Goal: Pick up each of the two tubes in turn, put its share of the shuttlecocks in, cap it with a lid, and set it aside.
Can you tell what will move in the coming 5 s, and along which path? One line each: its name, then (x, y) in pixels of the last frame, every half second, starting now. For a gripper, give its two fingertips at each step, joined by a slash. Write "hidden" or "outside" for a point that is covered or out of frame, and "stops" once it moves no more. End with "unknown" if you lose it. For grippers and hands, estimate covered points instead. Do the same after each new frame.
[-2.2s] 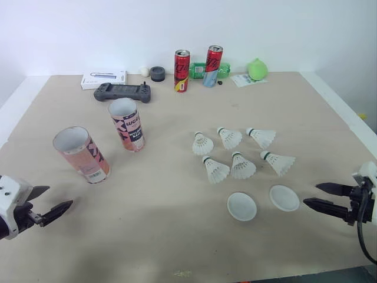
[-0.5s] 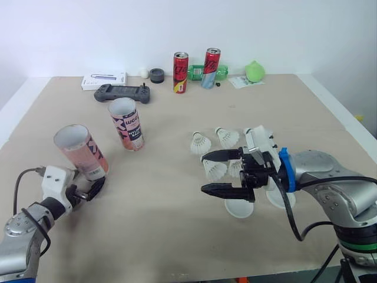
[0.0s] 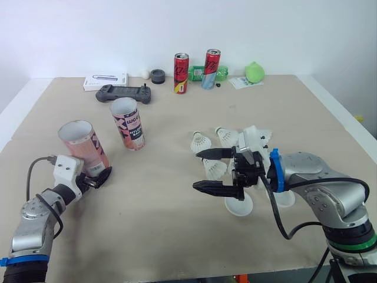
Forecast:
pink shuttlecock tube with barcode: (85, 150) (84, 150) (94, 154) (103, 153) (108, 153) (115, 154) (121, 153) (126, 153) (131, 153) (132, 153) (135, 153)
white shuttlecock: (216, 170) (216, 170) (212, 168) (208, 166) (185, 160) (151, 153) (130, 150) hidden hidden hidden hidden
white shuttlecock: (242, 166) (242, 166) (238, 165) (238, 165) hidden hidden (241, 166) (241, 166) (241, 166) (243, 163) (212, 152)
left gripper: (88, 160)/(112, 167) (87, 160)/(110, 167) (83, 156)/(105, 169) (87, 147)/(106, 166) (91, 147)/(108, 166) (98, 148)/(112, 166) (102, 147)/(117, 166) (109, 147)/(121, 165) (114, 147)/(126, 166) (115, 147)/(127, 166) (117, 146)/(129, 165)
right gripper: (196, 154)/(193, 185) (195, 156)/(191, 186) (211, 169)/(192, 182) (207, 167)/(195, 171) (184, 164)/(180, 166) (152, 159)/(150, 163) (149, 147)/(139, 164) (216, 156)/(195, 169) (236, 168)/(214, 173) (239, 163)/(226, 163) (208, 157)/(204, 159)

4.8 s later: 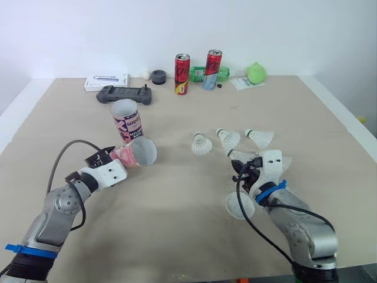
pink shuttlecock tube with barcode: (133, 153) (137, 152) (136, 152) (136, 152) (136, 152) (136, 152) (138, 151) (141, 150) (151, 151) (158, 152) (166, 153)
white shuttlecock: (243, 158) (165, 144) (145, 150) (145, 150) (145, 150) (145, 150) hidden hidden hidden hidden hidden
white shuttlecock: (201, 144) (201, 144) (201, 144) (200, 144) (193, 139) (182, 132) (167, 136) (150, 147) hidden hidden (172, 149)
left gripper: (115, 147)/(127, 166) (120, 145)/(131, 164) (118, 146)/(130, 165) (118, 146)/(130, 165) (118, 146)/(130, 165) (119, 146)/(131, 164) (121, 146)/(133, 164) (125, 146)/(137, 163) (134, 146)/(147, 165) (141, 149)/(155, 168) (148, 152)/(163, 172)
right gripper: (236, 160)/(232, 161) (166, 153)/(163, 155) (165, 139)/(153, 163) (199, 147)/(180, 155) (192, 143)/(183, 146) (185, 139)/(181, 141) (172, 133)/(169, 145) (157, 125)/(151, 152) (154, 146)/(153, 150) (159, 147)/(158, 150) (164, 148)/(164, 151)

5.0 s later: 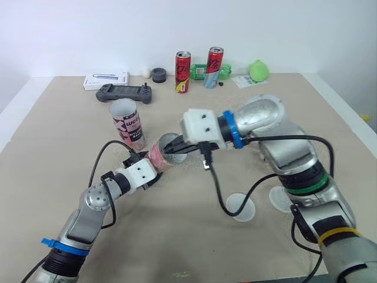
pink shuttlecock tube with barcode: (166, 153) (171, 162) (174, 164) stops
white round lid: (240, 205) (240, 205) (240, 205) (225, 179) (182, 133) (180, 144) (176, 147) stops
left gripper: (148, 152)/(163, 172) (161, 170)/(181, 186) (164, 175)/(185, 190) (165, 174)/(185, 188) stops
right gripper: (164, 148)/(164, 151) (222, 164)/(223, 188) (235, 182)/(236, 199) (220, 163)/(220, 168) (177, 114)/(176, 120) (175, 129)/(174, 134) (169, 132)/(170, 137) (169, 133)/(170, 138) (167, 134)/(169, 139) (160, 125)/(163, 137) (153, 99)/(157, 126)

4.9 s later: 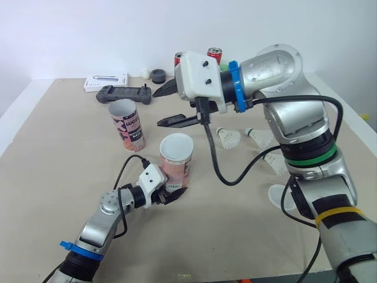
pink shuttlecock tube with navy label: (127, 124) (127, 124) (127, 124) (127, 124) (127, 127) (125, 130) (125, 133) (124, 133) (123, 131) (123, 128) (123, 128)
white shuttlecock: (229, 138) (229, 138) (229, 138) (229, 138) (226, 139) (223, 141) (220, 144) (221, 144) (225, 142) (227, 140) (227, 140)
white round lid: (176, 147) (176, 147) (176, 147) (176, 147) (176, 148) (173, 150) (171, 152) (172, 153) (174, 154) (175, 154) (177, 152)
left gripper: (166, 174)/(187, 187) (166, 174)/(187, 187) (166, 174)/(187, 187) (166, 174)/(187, 187) (166, 174)/(186, 188) (164, 175)/(184, 190) (163, 177)/(183, 192) (162, 177)/(180, 194) (161, 176)/(176, 197) (160, 176)/(173, 199) (162, 176)/(173, 198)
right gripper: (152, 96)/(157, 124) (156, 113)/(160, 132) (161, 129)/(163, 141) (166, 146)/(167, 149) (164, 147)/(165, 150) (161, 149)/(162, 152) (160, 151)/(161, 154) (168, 145)/(169, 154) (182, 132)/(183, 152) (192, 126)/(193, 153) (187, 141)/(184, 167)

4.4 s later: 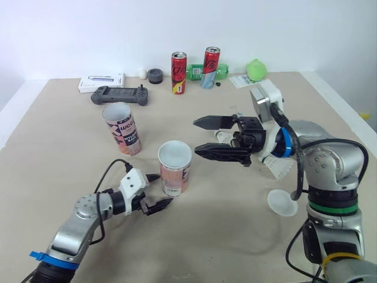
pink shuttlecock tube with barcode: (175, 168) (176, 166) (178, 165) (179, 163) (176, 164) (282, 107) (312, 128) (343, 148) (362, 161) stops
pink shuttlecock tube with navy label: (123, 129) (123, 128) (123, 127) (123, 126) (124, 126) (127, 124) (127, 125) (127, 126) (127, 126) (128, 124) (131, 123)
white round lid: (175, 154) (176, 152) (178, 150) (179, 149) (176, 150) (305, 85) hidden hidden hidden hidden (376, 141)
left gripper: (160, 176)/(173, 199) (161, 176)/(173, 198) (163, 176)/(173, 197) (164, 176)/(173, 196) (160, 172)/(169, 191) (184, 152)/(195, 175) (191, 152)/(203, 175) (198, 152)/(211, 175) (182, 153)/(198, 171) (131, 153)/(153, 159) (119, 147)/(143, 149)
right gripper: (193, 123)/(194, 150) (188, 138)/(186, 164) (183, 154)/(177, 178) (178, 169)/(169, 192) (176, 170)/(166, 190) (274, 125)/(244, 133) (305, 151)/(275, 154) (336, 177)/(307, 174) (323, 182)/(298, 182) (246, 155)/(228, 169) (212, 142)/(197, 162)

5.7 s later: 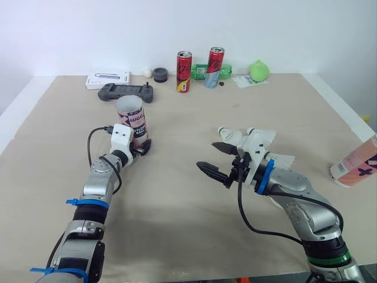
pink shuttlecock tube with navy label: (132, 121) (126, 122) (124, 120) (128, 116) (135, 120) (143, 123) (147, 123) (155, 124) (158, 124) stops
white shuttlecock: (230, 137) (229, 136) (228, 136) (223, 131) (198, 110) (160, 117) hidden hidden hidden hidden hidden
white shuttlecock: (279, 162) (278, 161) (277, 161) (277, 161) (277, 161) (278, 161) (281, 162) (278, 160) (276, 159) (274, 150) (231, 123)
left gripper: (127, 137)/(151, 139) (120, 137)/(142, 140) (114, 132)/(135, 139) (110, 123)/(132, 136) (115, 123)/(133, 140) (122, 124)/(138, 142) (127, 124)/(143, 143) (136, 124)/(151, 143) (139, 123)/(153, 143) stops
right gripper: (211, 144)/(197, 163) (232, 144)/(212, 157) (240, 140)/(219, 147) (226, 128)/(210, 131) (196, 114)/(190, 116) (159, 116)/(153, 124) (225, 117)/(204, 129) (277, 146)/(250, 152) (280, 157)/(264, 158) (270, 150)/(264, 150) (229, 129)/(225, 129)

